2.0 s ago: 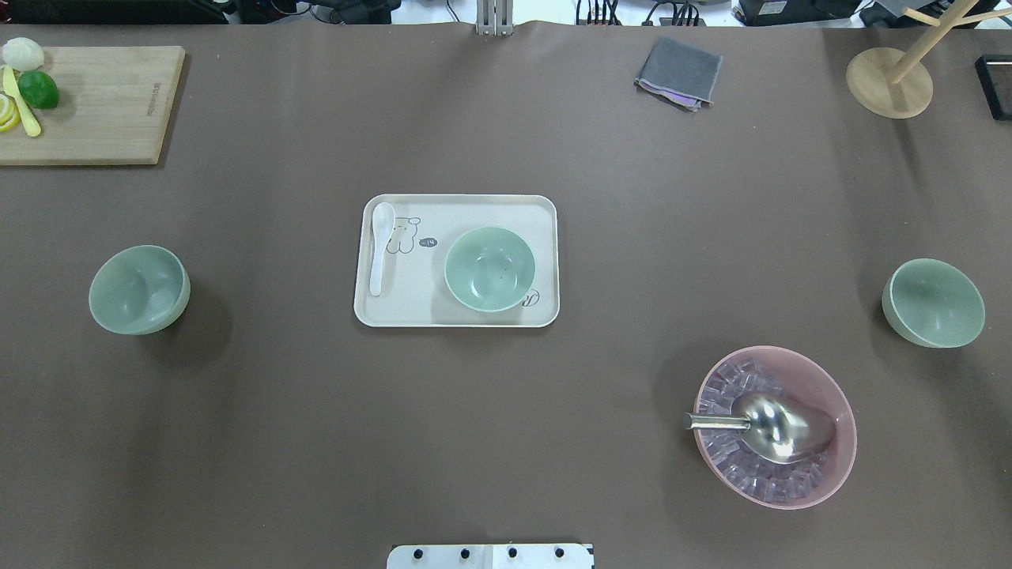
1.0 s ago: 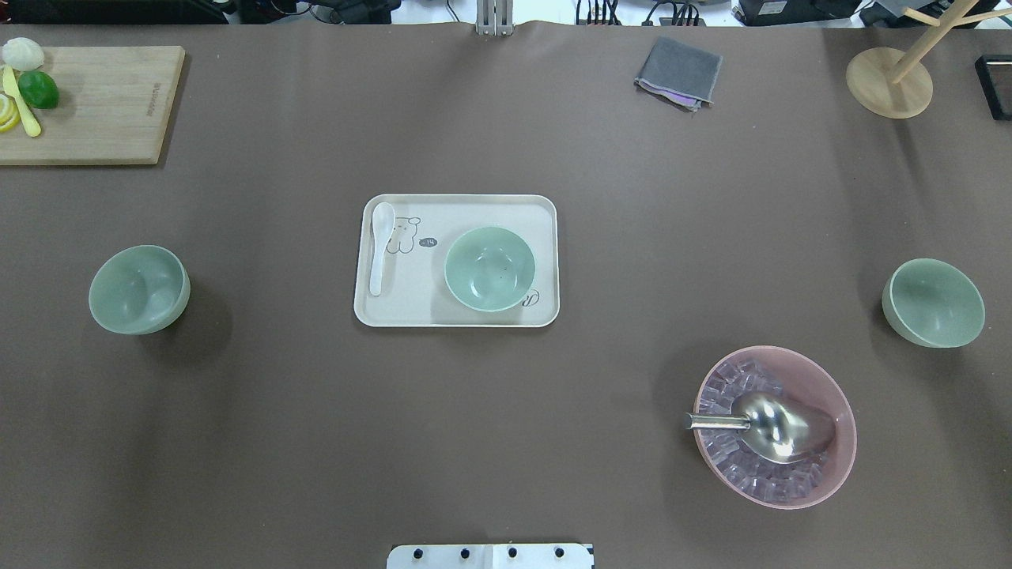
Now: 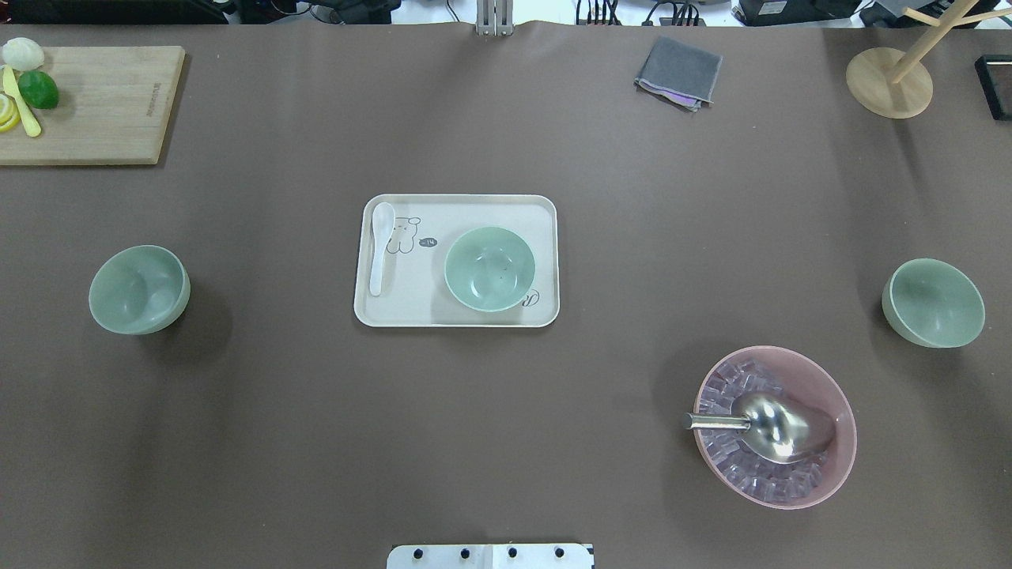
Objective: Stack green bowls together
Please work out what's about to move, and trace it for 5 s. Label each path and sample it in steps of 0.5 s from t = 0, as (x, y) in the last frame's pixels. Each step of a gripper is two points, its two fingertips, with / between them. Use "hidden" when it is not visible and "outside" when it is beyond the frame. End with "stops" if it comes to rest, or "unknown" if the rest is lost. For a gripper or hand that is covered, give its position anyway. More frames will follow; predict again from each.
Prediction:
robot's left gripper: outside outside outside outside outside outside outside outside outside outside/(58, 197) (34, 222)/(92, 226)
robot's right gripper: outside outside outside outside outside outside outside outside outside (1004, 220)/outside (981, 227)/outside

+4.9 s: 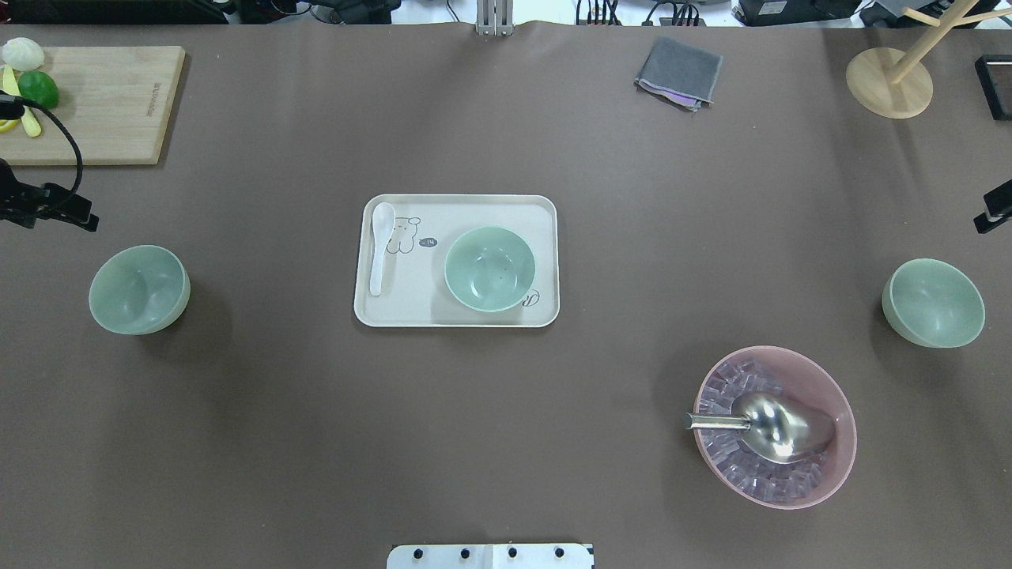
green bowl: (139, 289) (139, 289) (139, 289) (139, 289) (139, 289) (139, 289) (139, 289) (141, 294) (149, 274) (160, 242) (170, 220)
robot's left gripper: (26, 216)/(86, 219) (50, 261)/(105, 267) (67, 280)/(102, 285) (74, 283)/(100, 286) (77, 282)/(102, 286) (83, 284)/(101, 287) (88, 287)/(105, 290) (94, 288)/(102, 289) (98, 289)/(100, 290) (93, 256)/(95, 256) (129, 215)/(131, 215)
robot's right gripper: (982, 226)/outside (975, 228)/outside (974, 227)/outside (973, 228)/outside (971, 229)/outside (971, 229)/outside (971, 229)/outside (970, 229)/outside (969, 228)/outside (980, 234)/outside (985, 246)/outside

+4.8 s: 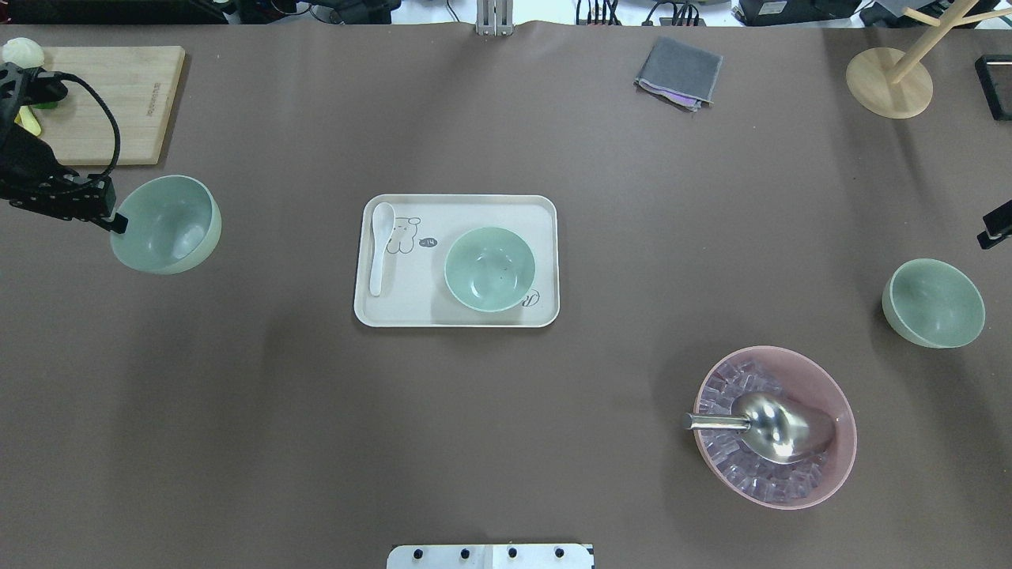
green bowl: (166, 224) (174, 215) (182, 206) (186, 201) (185, 201) (185, 201) (185, 201) (185, 201) (185, 201) (208, 201) (291, 201)
green bowl: (933, 303) (933, 303) (933, 303) (933, 303) (933, 303) (933, 303) (932, 303) (929, 304) (928, 301) (928, 289) (927, 272)
robot's left gripper: (116, 229)/(119, 228) (135, 207)/(138, 207) (138, 203)/(140, 203) (138, 203)/(140, 203) (137, 204)/(139, 203) (137, 204)/(139, 203) (137, 203)/(139, 203) (137, 203)/(139, 203) (137, 203)/(139, 203) (139, 202)/(142, 201) (223, 194)/(225, 193)
robot's right gripper: (985, 241)/outside (979, 255)/outside (949, 276)/(1006, 270) (939, 284)/(994, 279) (949, 293)/(987, 289) (958, 297)/(981, 295) (963, 298)/(979, 296) (967, 298)/(978, 297) (972, 299)/(975, 299) (976, 283)/(979, 283) (977, 260)/(980, 260)

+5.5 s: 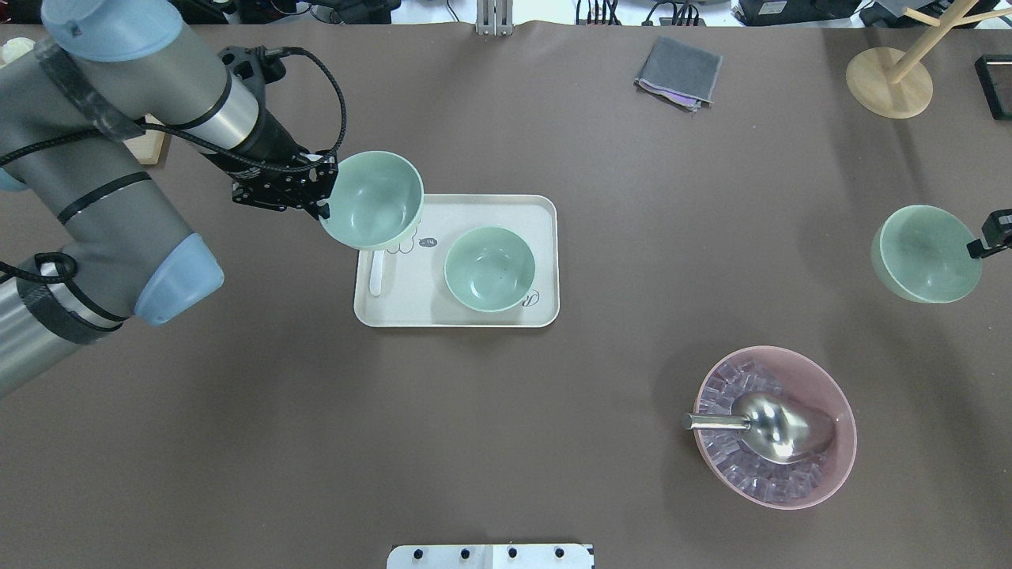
green bowl: (372, 201) (431, 214) (477, 236) (489, 248) (492, 256) (491, 259) (490, 261) stops
green bowl: (927, 254) (923, 245) (915, 234) stops
robot's left gripper: (321, 212)/(324, 211) (378, 223)/(380, 223) (426, 252)/(429, 251) (444, 260)/(447, 259) (443, 265)/(446, 265) (441, 267)/(443, 266) (440, 268)/(443, 268) (442, 272)/(445, 272) stops
robot's right gripper: (974, 250)/(976, 250) (972, 242)/(975, 242) (964, 232)/(966, 233) stops

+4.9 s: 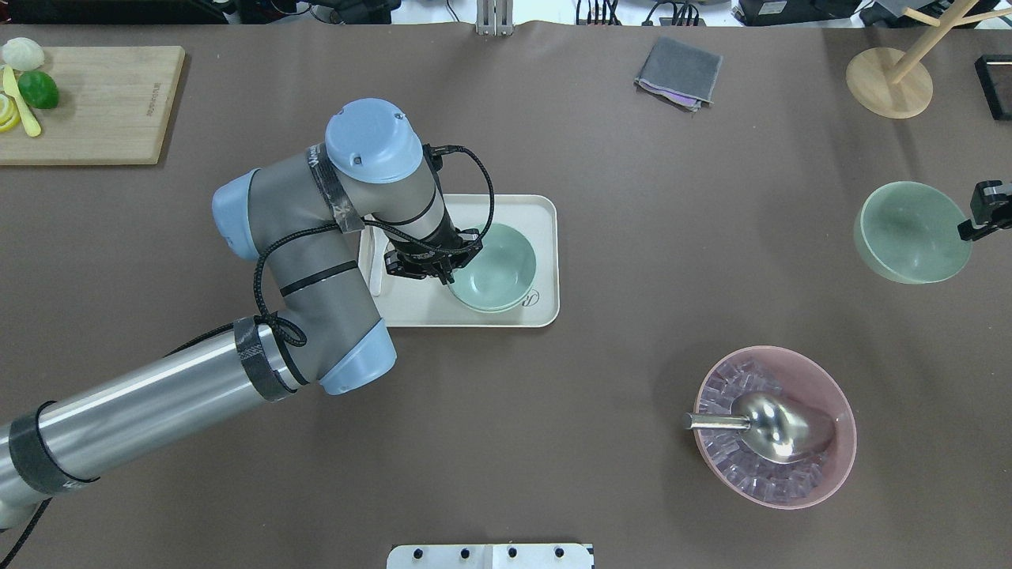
green bowl: (912, 232) (912, 232) (909, 225) (895, 211) (832, 178) (697, 201) (582, 219) (513, 229) (494, 238) (491, 249) (490, 251)
robot's left gripper: (445, 276)/(447, 276) (446, 278)/(448, 277) (431, 280)/(465, 271) (385, 261)/(445, 251) (292, 229)/(353, 228) (209, 198)/(271, 202) (174, 190)/(236, 195) stops
robot's right gripper: (964, 232)/(967, 233) (964, 232)/(967, 233) (962, 230)/(965, 231) (955, 212)/(958, 212) (890, 178)/(894, 179) (750, 201)/(753, 201) (630, 224)/(634, 224) (559, 229)/(562, 229) (544, 241)/(547, 241) (542, 249)/(545, 249) (539, 251)/(541, 251)

